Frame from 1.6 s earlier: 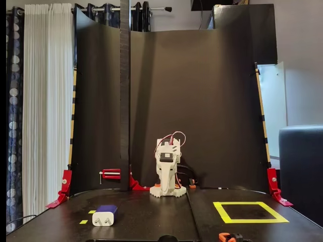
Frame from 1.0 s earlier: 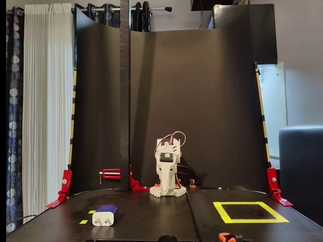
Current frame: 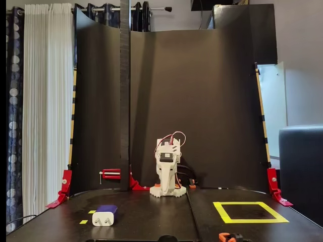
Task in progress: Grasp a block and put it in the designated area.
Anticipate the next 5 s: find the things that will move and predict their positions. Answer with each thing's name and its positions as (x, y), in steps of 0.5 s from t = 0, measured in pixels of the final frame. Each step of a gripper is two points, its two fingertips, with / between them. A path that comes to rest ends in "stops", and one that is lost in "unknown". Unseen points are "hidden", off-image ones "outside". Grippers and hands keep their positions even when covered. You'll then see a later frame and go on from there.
gripper: (167, 195)/(167, 195) (167, 195)/(167, 195) (167, 195)/(167, 195) (167, 195)/(167, 195) (166, 195)/(166, 195) (165, 196)/(165, 196) (157, 182)/(157, 182) (146, 171)/(146, 171) (131, 172)/(131, 172) (111, 178)/(111, 178) (99, 190)/(99, 190)

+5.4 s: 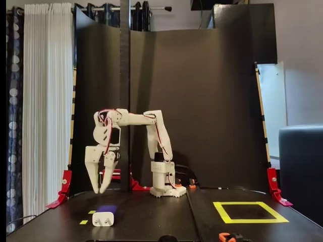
purple and white charger block: (105, 215) (105, 215) (105, 215) (105, 215) (105, 215) (105, 214) (111, 207) (119, 197) (141, 186) (173, 179) (210, 178)
gripper: (98, 194)/(100, 194) (91, 203)/(119, 204) (96, 207)/(123, 207) (94, 219)/(122, 218) (94, 224)/(117, 222) (95, 224)/(115, 223) (101, 207)/(122, 207) (107, 200)/(128, 200) (131, 189)/(152, 189) (170, 184)/(190, 184) (203, 182)/(222, 181)

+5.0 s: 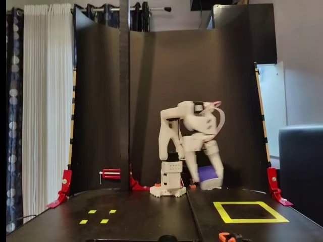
purple and white charger block: (208, 177) (234, 183) (241, 188) (245, 195) (246, 203) (246, 207) stops
gripper: (201, 182)/(220, 181) (225, 187)/(243, 185) (233, 193)/(251, 191) (237, 203)/(255, 202) (235, 213)/(253, 213) (235, 213)/(253, 213) (233, 211)/(261, 211) (233, 203)/(261, 203) (231, 188)/(260, 186) (230, 190)/(247, 189) (231, 189)/(231, 189)

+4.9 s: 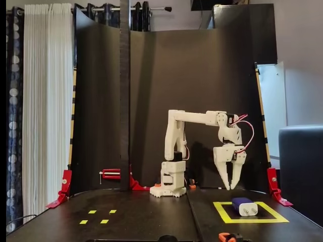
gripper: (230, 189)/(231, 189) (223, 182)/(223, 182) (191, 164)/(191, 164) (179, 153)/(179, 153) (173, 148)/(173, 148) (177, 160)/(177, 160) (176, 172)/(176, 171) (174, 185)/(174, 185) (171, 195)/(171, 195) stops

